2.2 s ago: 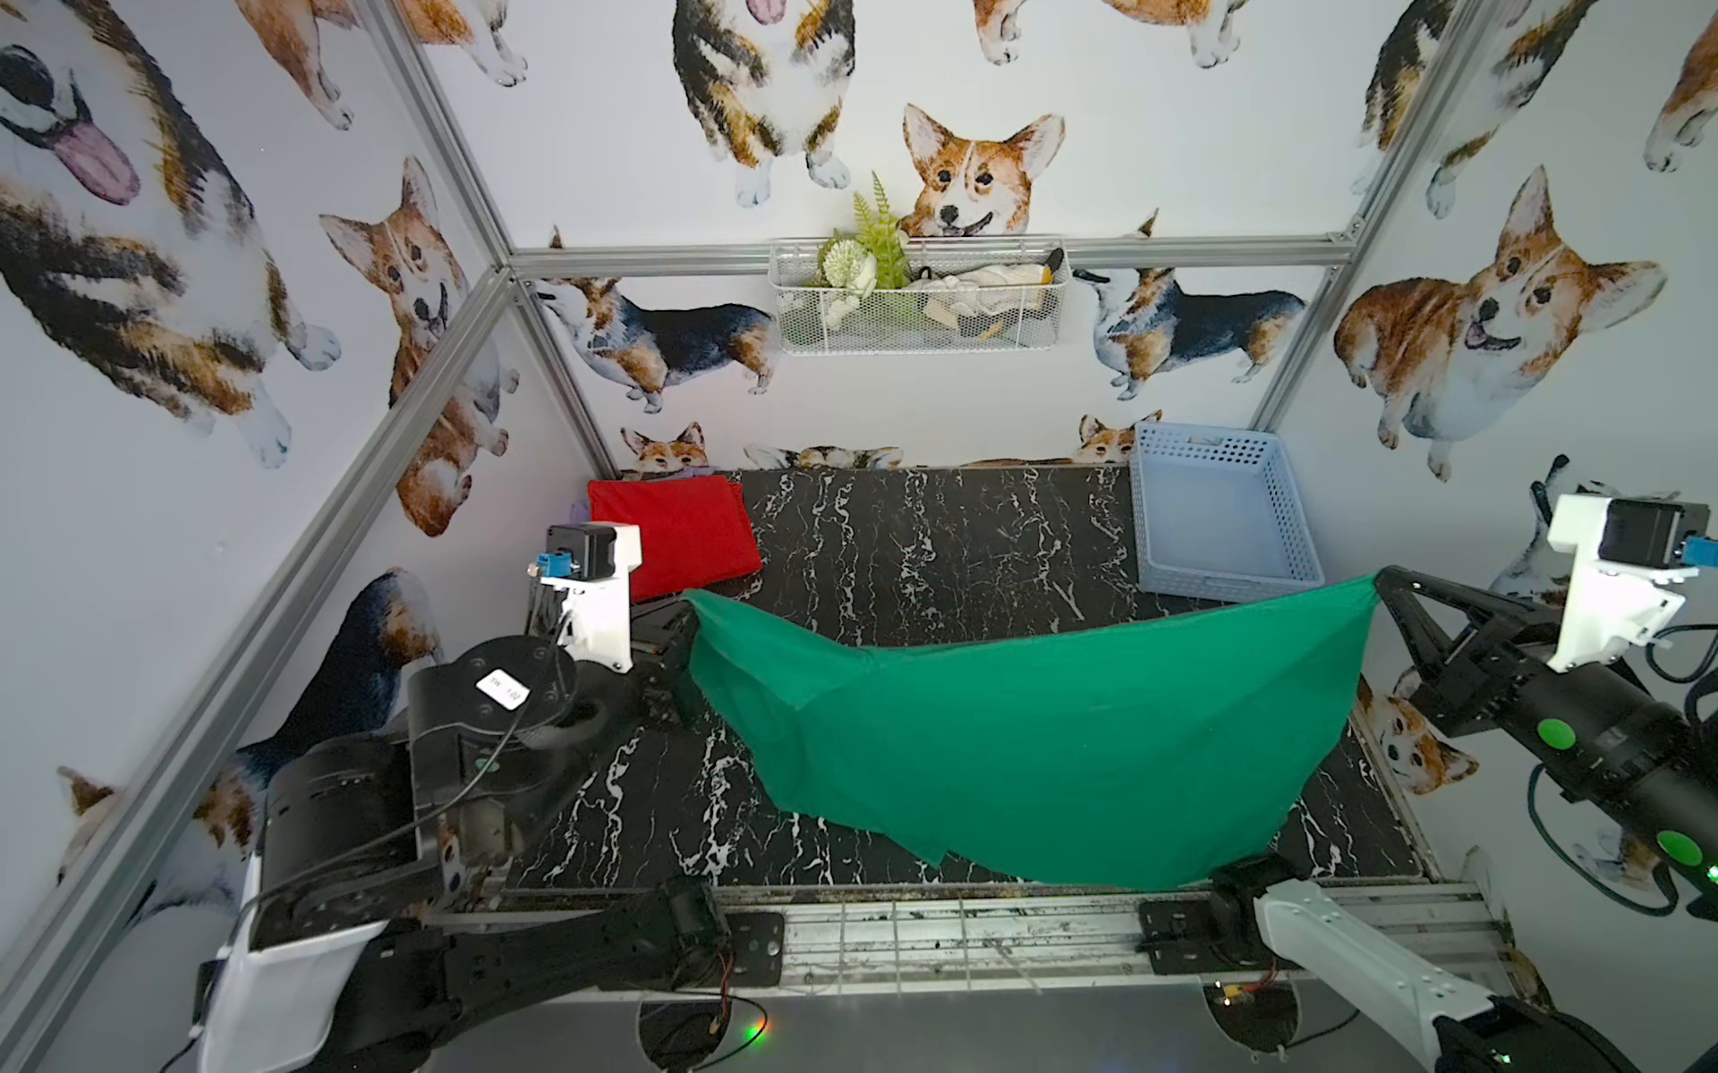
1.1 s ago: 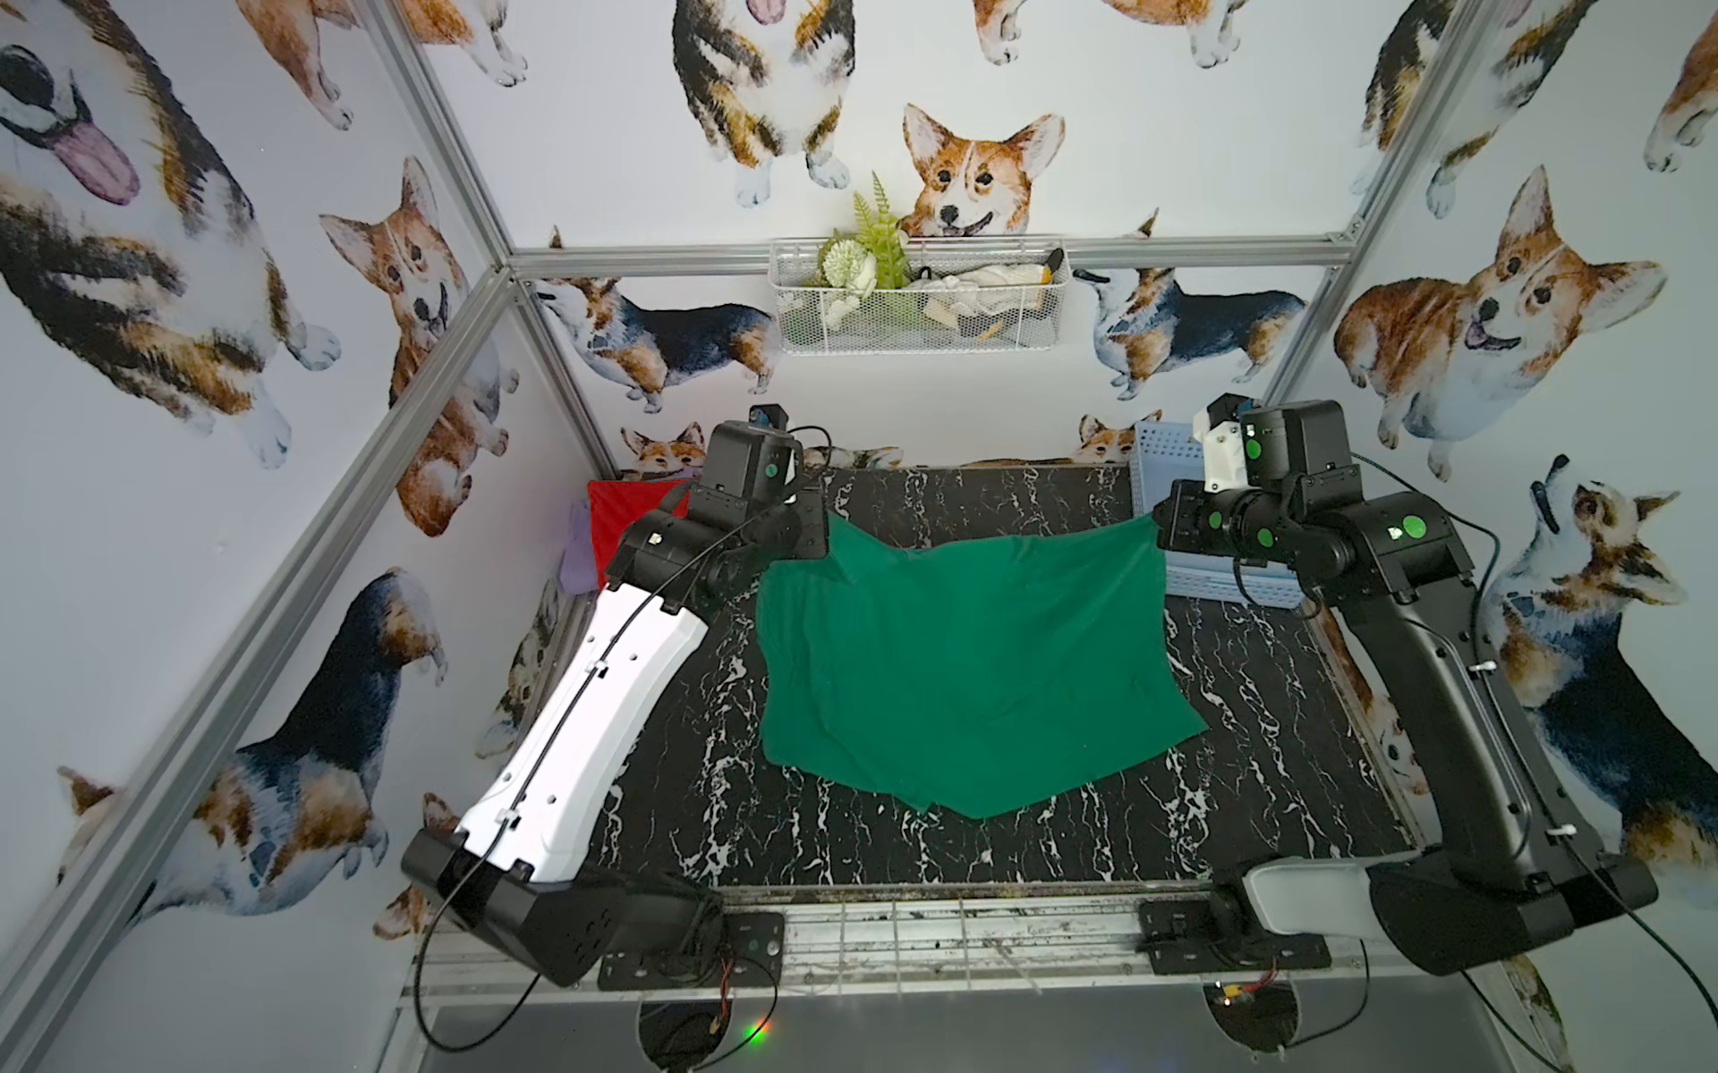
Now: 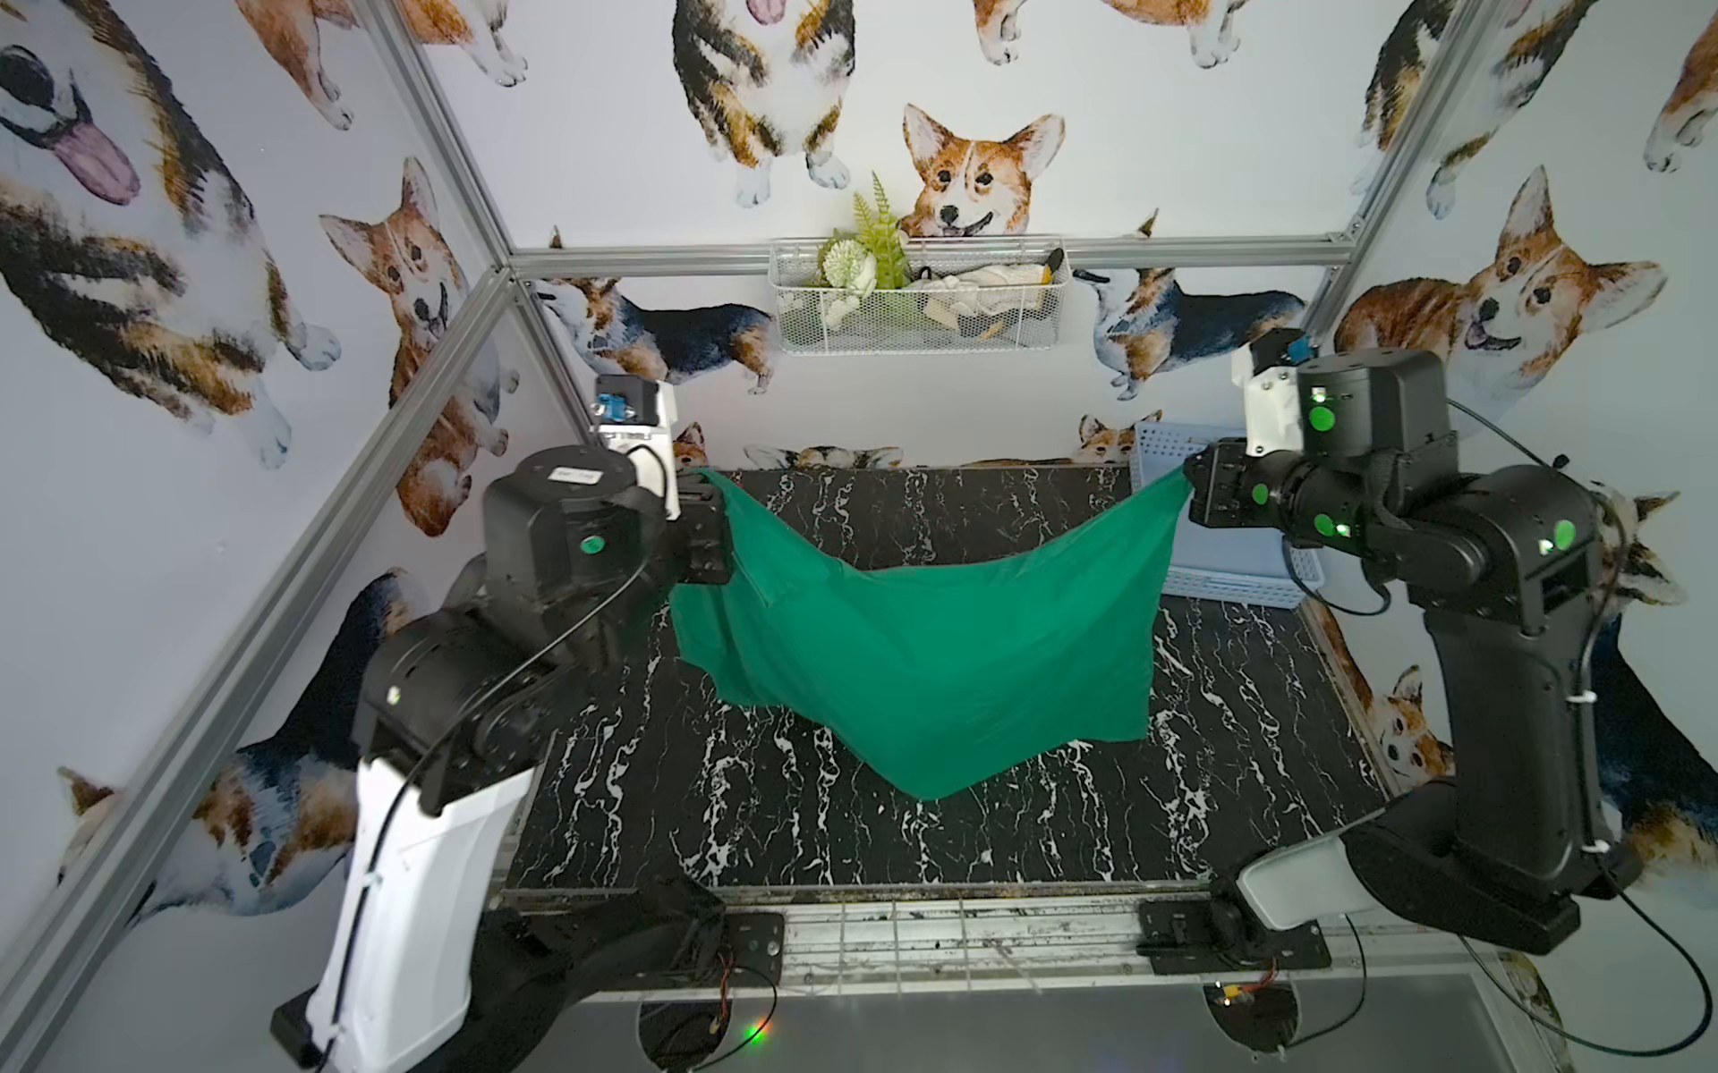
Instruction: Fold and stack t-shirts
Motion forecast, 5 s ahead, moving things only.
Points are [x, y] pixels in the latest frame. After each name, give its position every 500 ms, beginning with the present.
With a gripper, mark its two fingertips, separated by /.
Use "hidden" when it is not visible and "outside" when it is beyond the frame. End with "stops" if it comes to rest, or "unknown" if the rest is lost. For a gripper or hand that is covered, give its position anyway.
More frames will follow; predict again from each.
green t-shirt: [931, 641] [923, 553] [928, 505] [937, 633] [939, 546] [922, 494] [916, 604] [921, 687] stops
robot's left gripper: [708, 473]/[713, 473] [773, 339]/[777, 339] [717, 421]/[721, 421] [700, 495]/[704, 495] [809, 318]/[812, 318] [751, 396]/[754, 397] [694, 741]/[730, 736] [745, 663]/[782, 653] [800, 588]/[832, 581] [830, 595]/[856, 590] [839, 617]/[864, 614]
robot's right gripper: [1184, 466]/[1186, 466] [1126, 379]/[1128, 379] [1203, 438]/[1205, 438] [1209, 476]/[1211, 477] [1103, 350]/[1105, 350] [1136, 402]/[1137, 402] [1173, 652]/[1223, 664] [1127, 626]/[1200, 646] [1090, 602]/[1157, 620] [1060, 565]/[1101, 579] [1026, 598]/[1063, 611]

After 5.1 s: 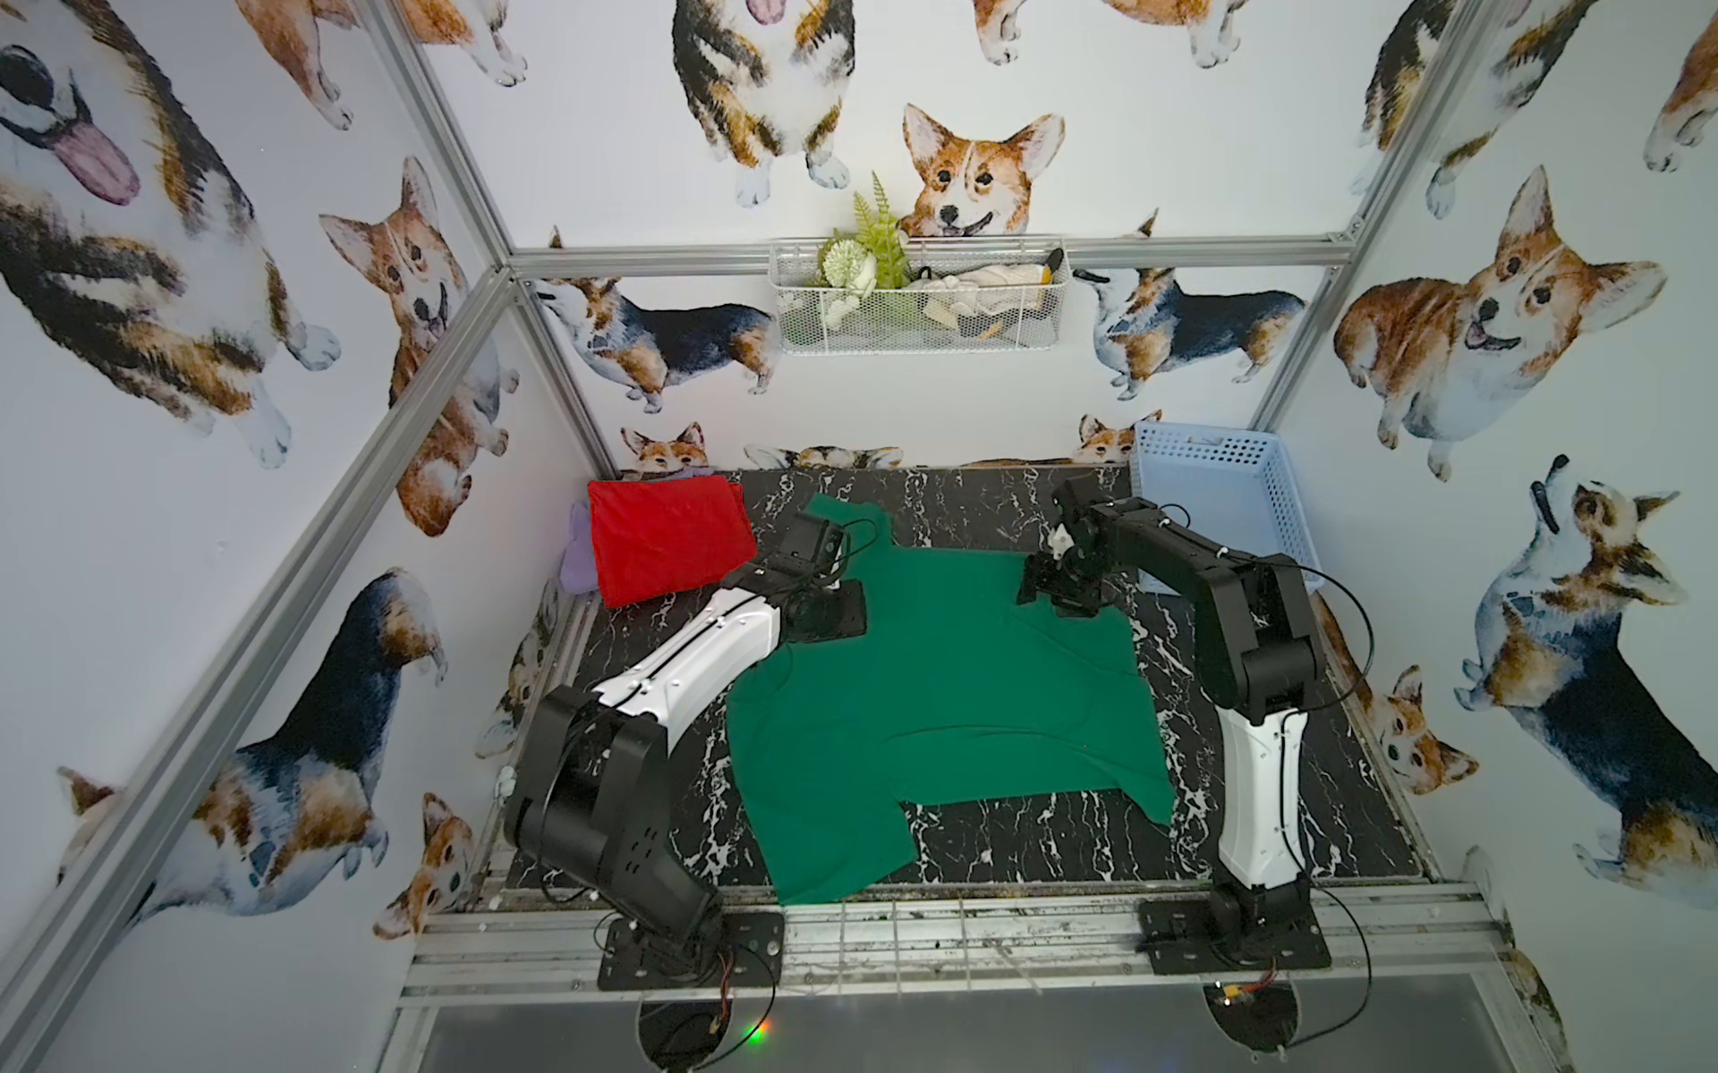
robot's right gripper: [1019, 601]/[1057, 613] [1003, 593]/[1046, 599] [1046, 606]/[1086, 614] [1011, 650]/[1041, 651] [1035, 626]/[1071, 629] [1038, 622]/[1046, 623] [987, 675]/[1017, 667] [1000, 661]/[1032, 654] [983, 659]/[1005, 655] [988, 651]/[992, 650] [1016, 571]/[1018, 571]

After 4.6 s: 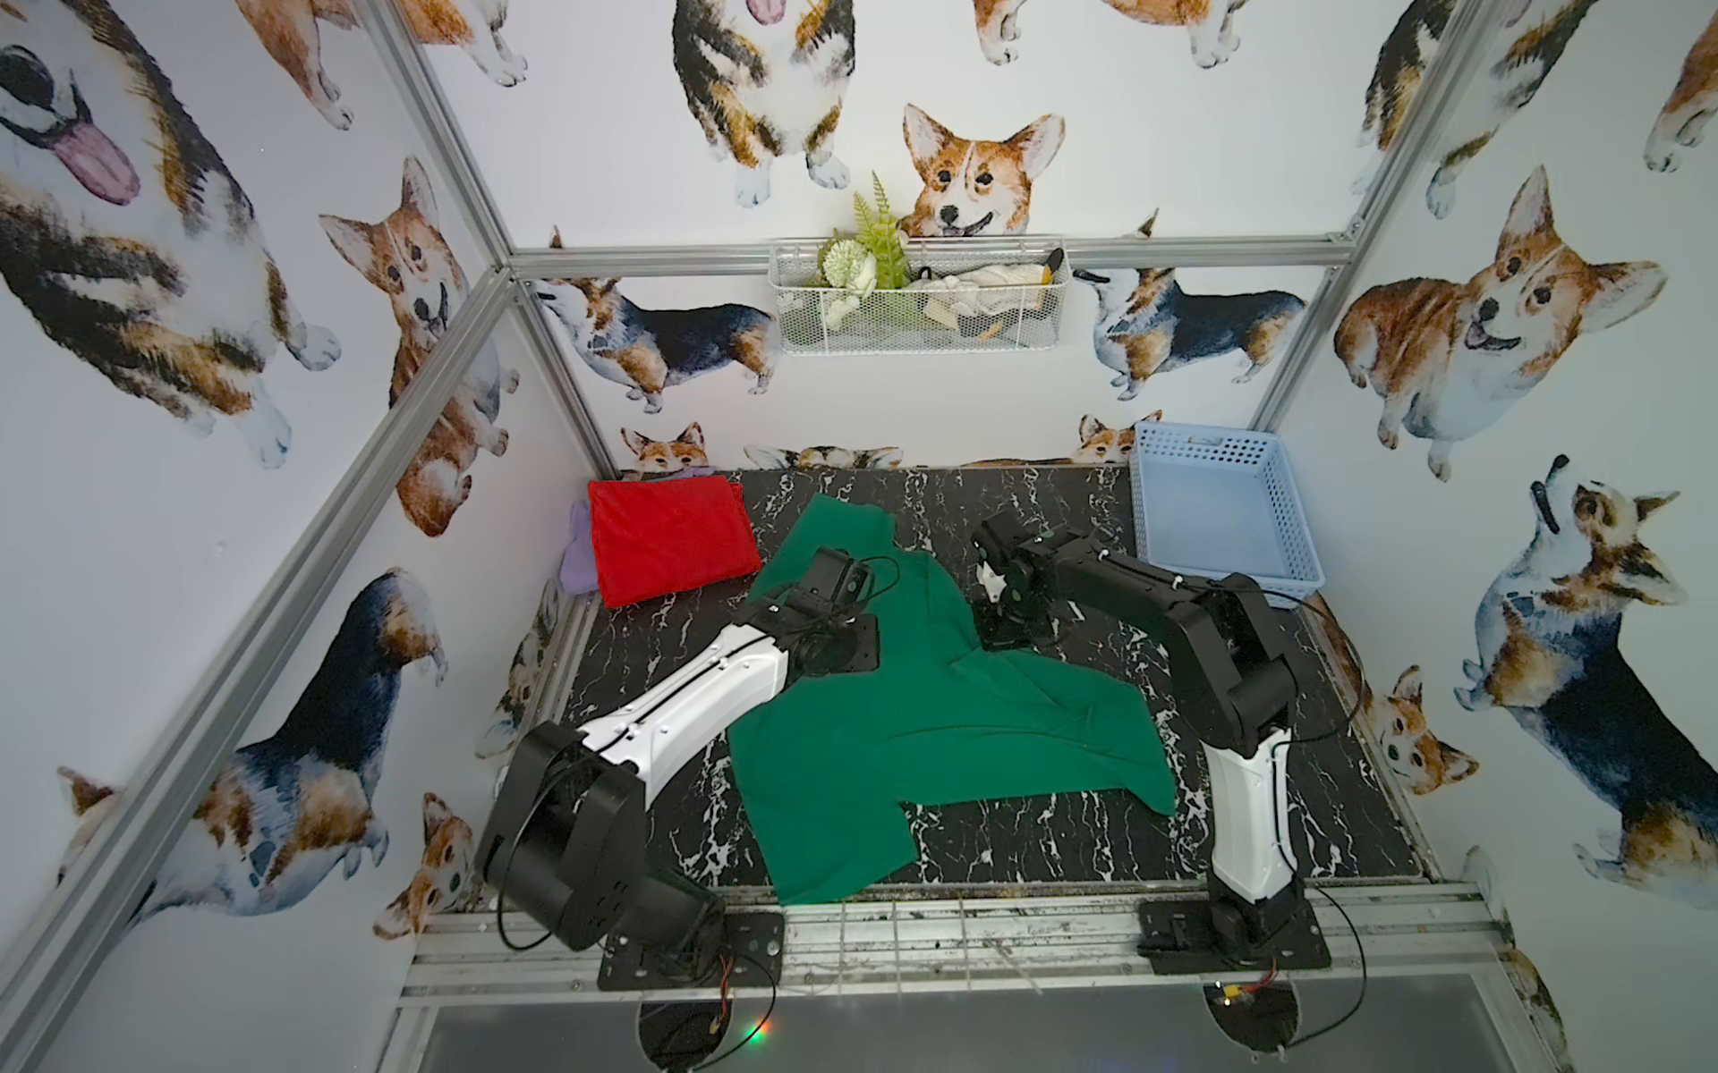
robot's left gripper: [849, 645]/[873, 644] [847, 642]/[871, 642] [839, 643]/[864, 643] [835, 643]/[860, 643] [831, 661]/[858, 660] [837, 713]/[863, 709] [835, 718]/[860, 714] [810, 743]/[837, 738] [806, 748]/[833, 742] [814, 774]/[841, 768] [815, 808]/[843, 805]
robot's right gripper: [994, 646]/[997, 646] [1034, 537]/[1036, 537] [1075, 529]/[1078, 529] [1088, 534]/[1115, 534] [1072, 609]/[1107, 612] [1054, 701]/[1089, 707] [1053, 699]/[1087, 706] [1055, 700]/[1090, 707] [1071, 697]/[1108, 705] [1093, 739]/[1133, 747] [1100, 734]/[1142, 743]

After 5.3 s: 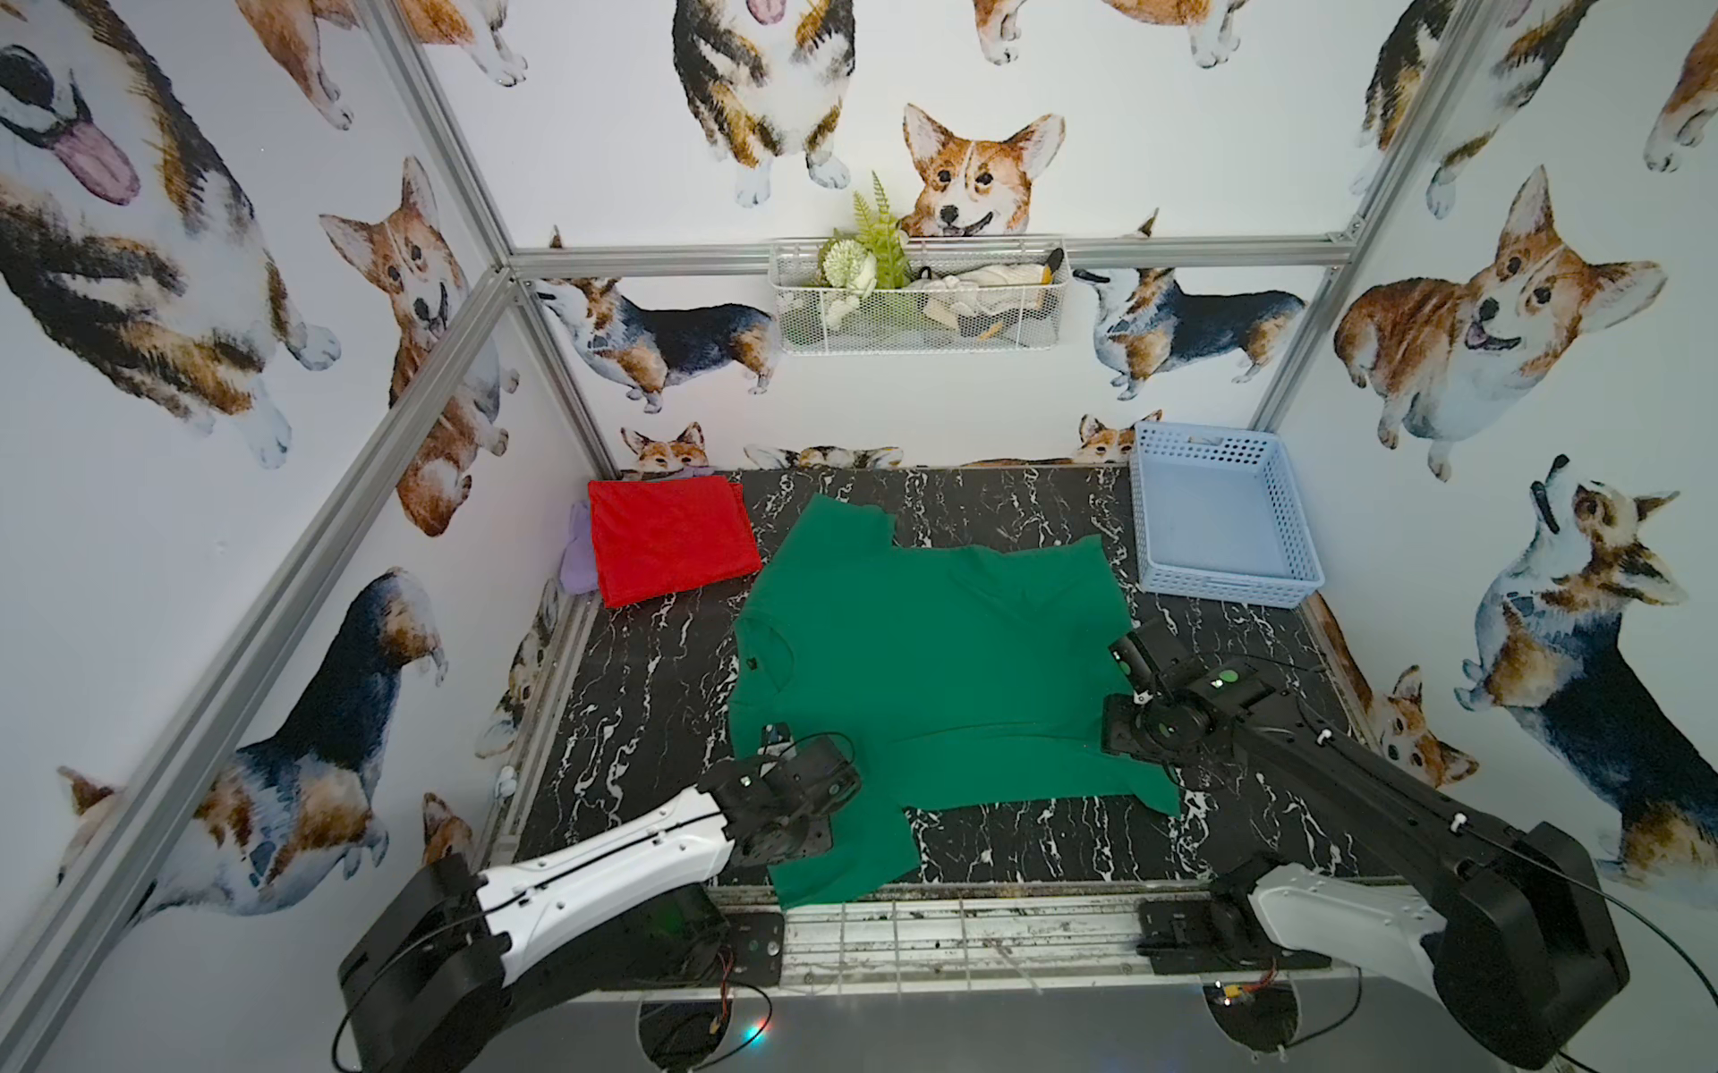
robot's left gripper: [787, 831]/[816, 825] [794, 793]/[823, 787] [845, 619]/[849, 619] [826, 552]/[827, 551] [835, 565]/[836, 565] [828, 564]/[829, 564] [831, 548]/[832, 547] [833, 544]/[835, 544] [835, 538]/[852, 533] [855, 605]/[870, 601] [840, 694]/[863, 691]
robot's right gripper: [1104, 735]/[1146, 744] [1099, 716]/[1142, 725] [1091, 579]/[1092, 579] [1061, 540]/[1062, 540] [1061, 557]/[1062, 557] [1071, 559]/[1072, 559] [1072, 547]/[1073, 548] [1075, 542]/[1076, 543] [1074, 532]/[1083, 536] [1066, 567]/[1073, 569] [1078, 667]/[1095, 676]

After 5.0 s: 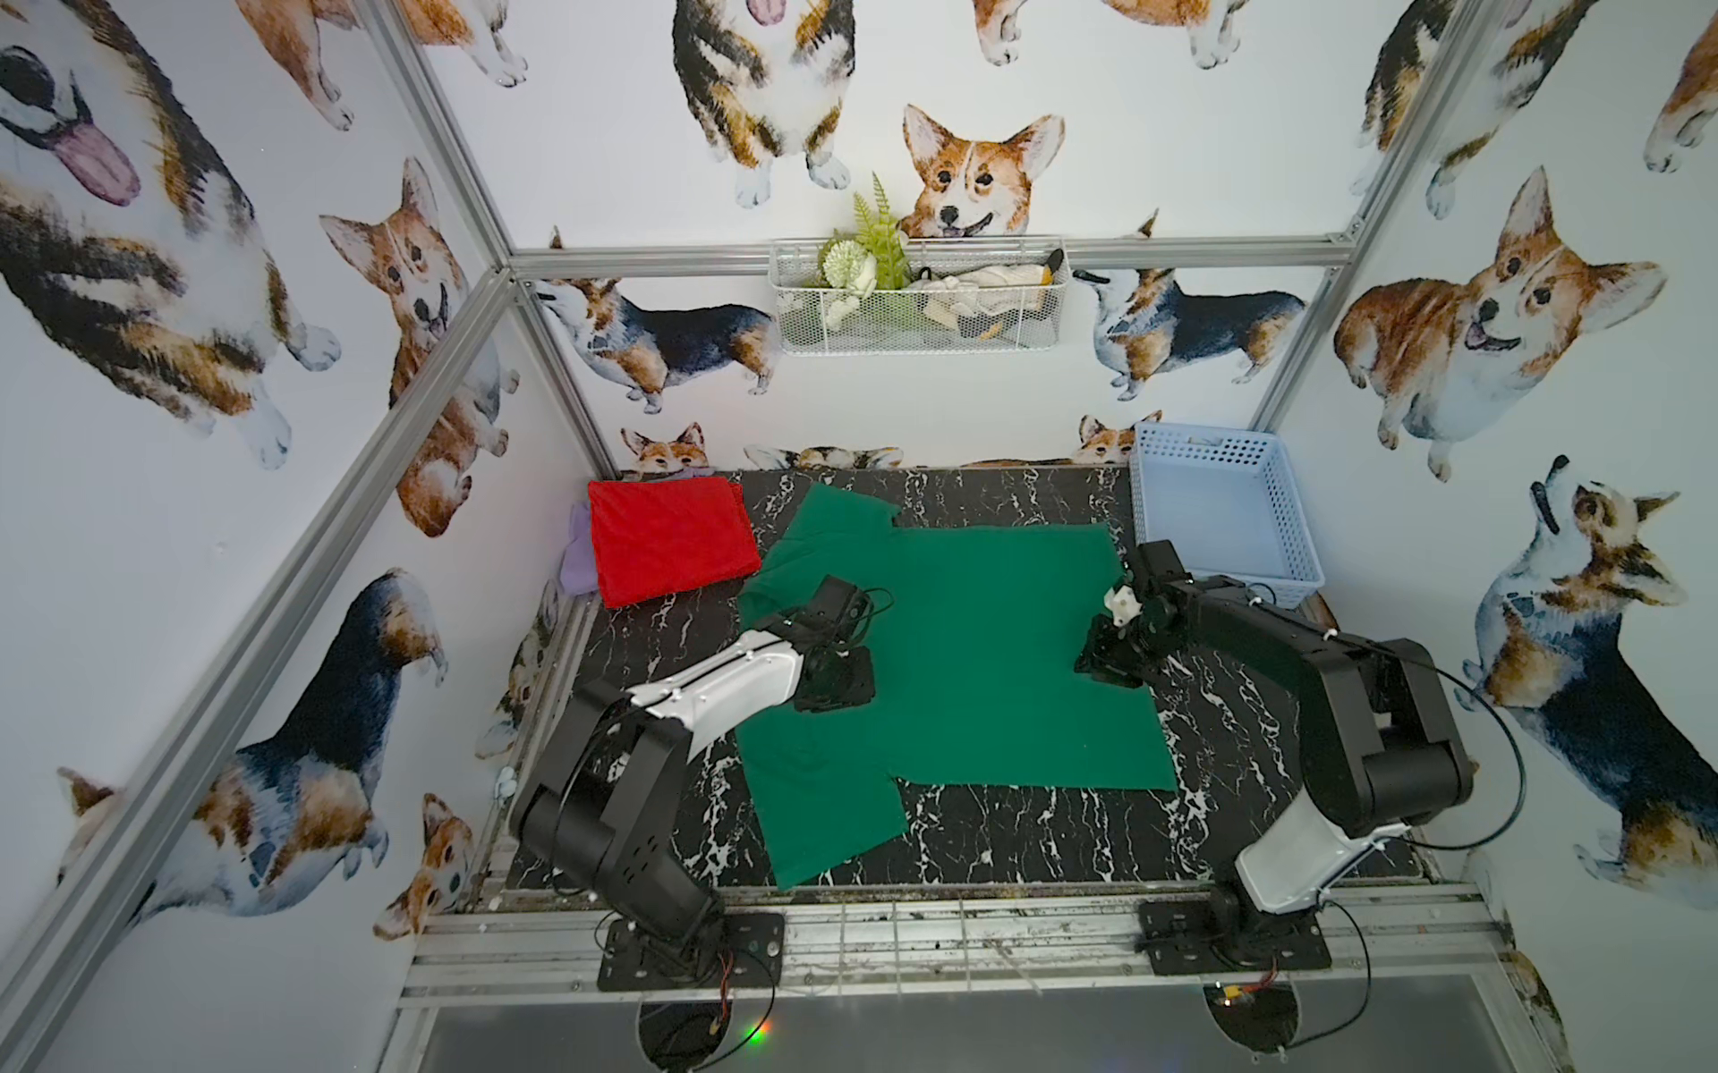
green t-shirt: [926, 668] [926, 668] [926, 668] [926, 668] [926, 668] [926, 668] [927, 662] [931, 647] [936, 621] stops
robot's left gripper: [843, 689]/[864, 686] [815, 768]/[843, 764] [810, 831]/[839, 832] [795, 854]/[822, 853] [815, 852]/[818, 852] [817, 842]/[819, 842] [811, 833]/[813, 833] [835, 732]/[837, 731] [817, 651]/[819, 651] [833, 609]/[834, 609] [835, 581]/[837, 581]
robot's right gripper: [1077, 665]/[1093, 673] [1099, 688]/[1122, 700] [1124, 708]/[1149, 723] [1132, 718]/[1158, 732] [1136, 730]/[1162, 746] [1130, 756]/[1156, 770] [1139, 773]/[1141, 774] [1141, 742]/[1143, 743] [1141, 697]/[1142, 698] [1133, 666]/[1134, 666] [1128, 659]/[1129, 660]

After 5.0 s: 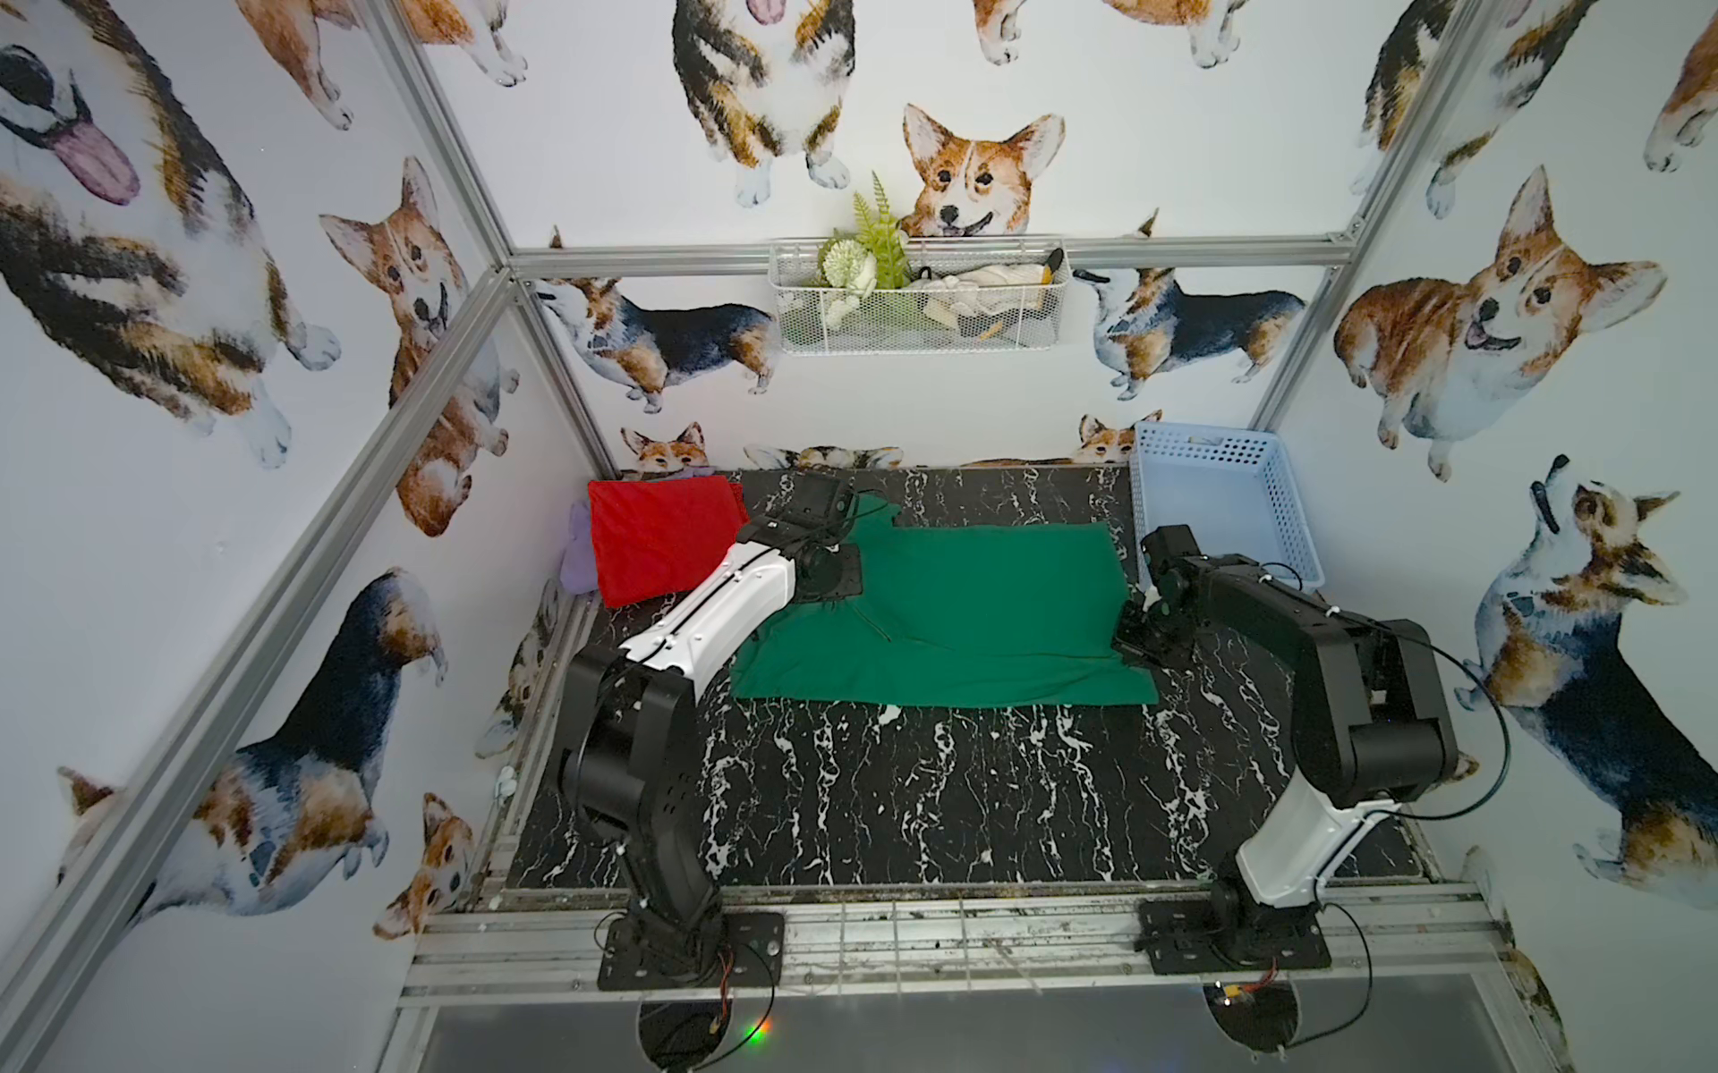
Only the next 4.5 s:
robot's left gripper: [834, 580]/[836, 580] [807, 570]/[825, 568] [837, 617]/[852, 615] [843, 632]/[857, 631] [867, 537]/[877, 537] [862, 630]/[870, 630] [868, 650]/[875, 651] [885, 577]/[894, 578] [851, 607]/[868, 608] [833, 649]/[851, 647]
robot's right gripper: [1127, 658]/[1129, 659] [1128, 613]/[1147, 621] [1122, 651]/[1137, 658] [1124, 648]/[1139, 654] [1131, 642]/[1146, 649] [1144, 649]/[1161, 656] [1149, 651]/[1167, 659] [1149, 652]/[1168, 660] [1144, 657]/[1168, 667] [1101, 651]/[1121, 662]

